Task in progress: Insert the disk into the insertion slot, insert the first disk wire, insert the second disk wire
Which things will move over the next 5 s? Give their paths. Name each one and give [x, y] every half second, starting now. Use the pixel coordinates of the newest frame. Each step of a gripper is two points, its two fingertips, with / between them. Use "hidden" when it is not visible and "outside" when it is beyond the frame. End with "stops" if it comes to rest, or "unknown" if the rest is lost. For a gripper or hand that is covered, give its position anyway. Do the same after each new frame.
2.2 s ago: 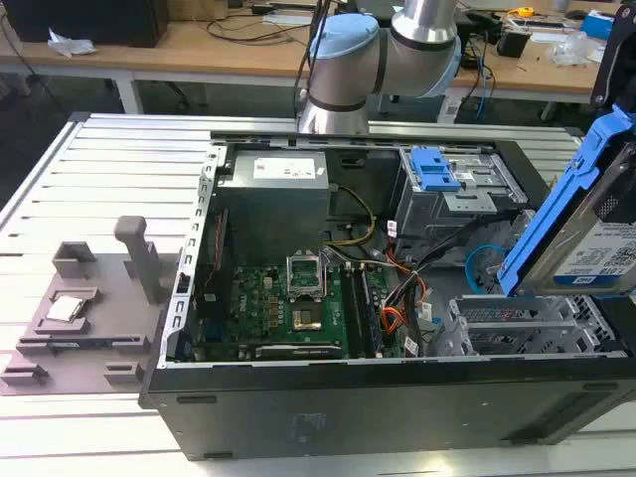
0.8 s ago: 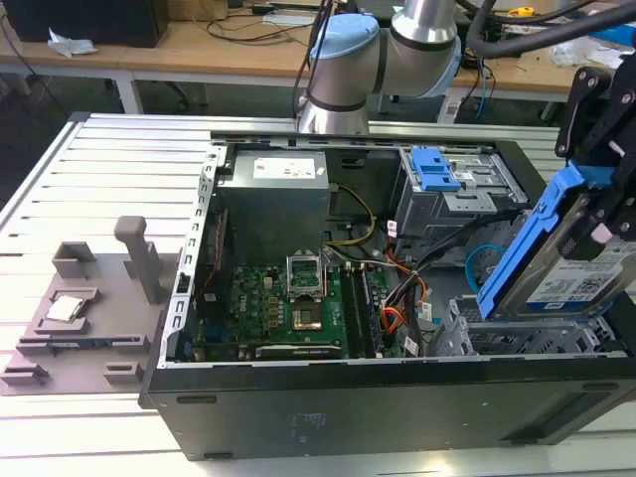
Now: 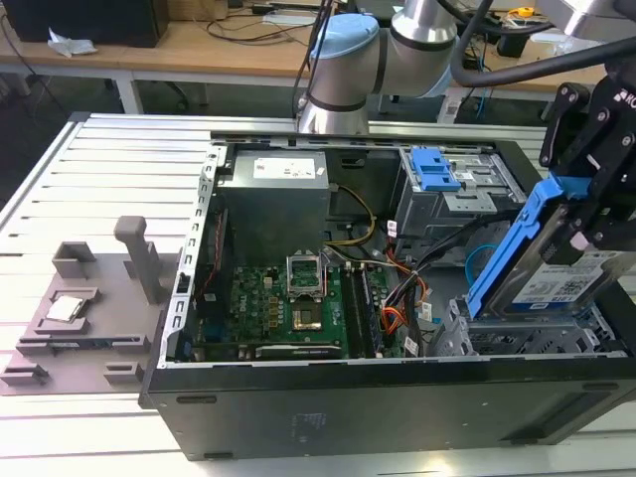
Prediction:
hard disk in blue caddy: [556, 252] [550, 255] [546, 259] [538, 271] [531, 281] [526, 290] [511, 315] [498, 337] stops
gripper: [540, 228]/[555, 255] [533, 230]/[547, 256] [527, 236]/[540, 262] [519, 247]/[532, 273] [513, 256]/[525, 281] [508, 264]/[519, 290] [506, 267]/[517, 292] [504, 260]/[521, 298] [507, 270]/[516, 290] [511, 279]/[512, 280] [511, 280]/[511, 280]

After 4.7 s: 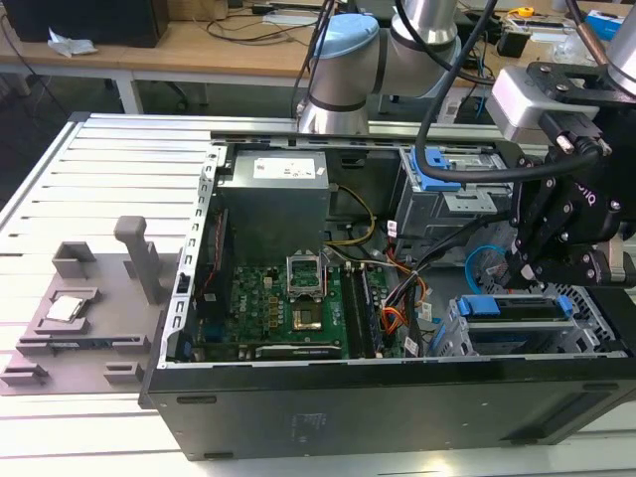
gripper: [511, 280]/[511, 280] [511, 280]/[511, 280] [520, 280]/[520, 280] [547, 275]/[547, 275] [545, 257]/[545, 258] [541, 254]/[542, 254] [538, 249]/[544, 260] [529, 249]/[537, 266] [523, 254]/[531, 271] [522, 257]/[529, 274] [524, 262]/[527, 268]

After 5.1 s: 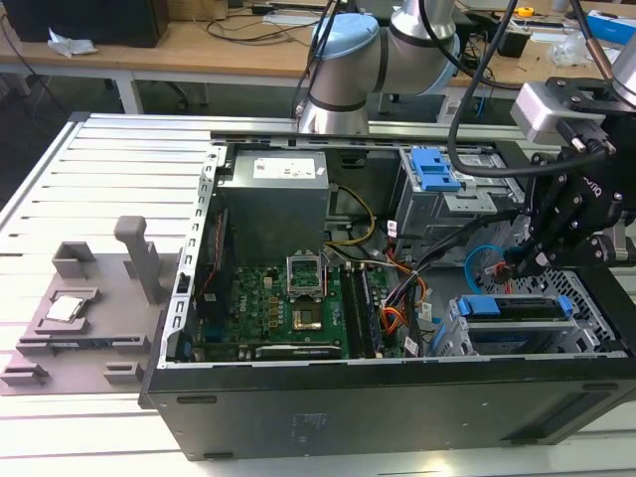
red and orange power cable: [509, 274] [510, 276] [513, 280] [516, 284] stops
gripper: [524, 262]/[527, 268] [524, 263]/[527, 269] [534, 276]/[537, 282] [537, 285]/[540, 291] [538, 287]/[541, 293] [536, 290]/[539, 296] [538, 292]/[540, 298] [537, 293]/[540, 299] [536, 293]/[540, 300] [538, 287]/[544, 300] [547, 271]/[554, 284]

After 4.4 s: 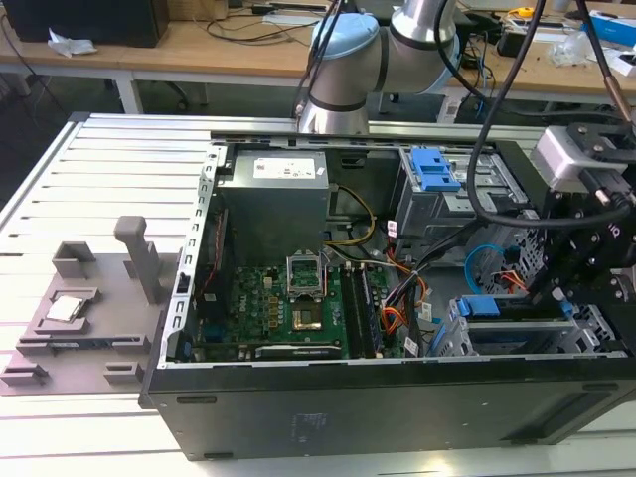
gripper: [536, 289]/[542, 302] [545, 276]/[551, 289] [560, 261]/[560, 262] [560, 261]/[560, 261] [560, 261]/[561, 261] [556, 252]/[565, 270] [553, 249]/[563, 266] [524, 237]/[533, 253] [502, 241]/[511, 258] [501, 243]/[509, 259] [504, 249]/[506, 254]

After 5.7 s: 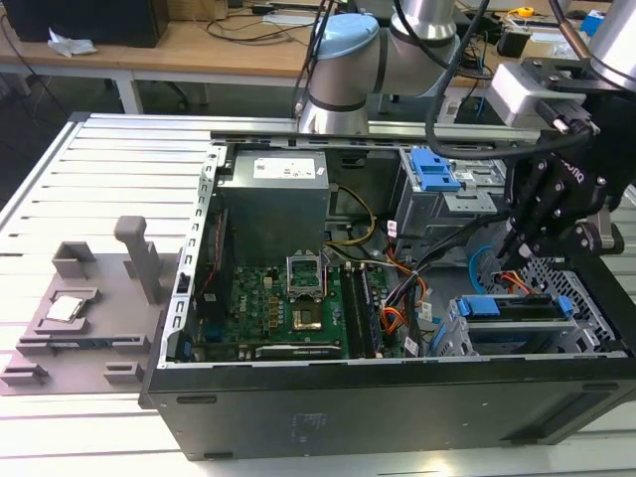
blue SATA cable: [488, 265] [489, 268] [491, 271] [492, 274] stops
gripper: [507, 257]/[510, 263] [513, 283]/[516, 289] [519, 288]/[522, 294] [516, 287]/[519, 292] [516, 289]/[518, 294] [517, 292]/[520, 297] [516, 295]/[519, 301] [515, 296]/[518, 302] [519, 286]/[525, 298] [526, 275]/[533, 287] [535, 271]/[535, 272]

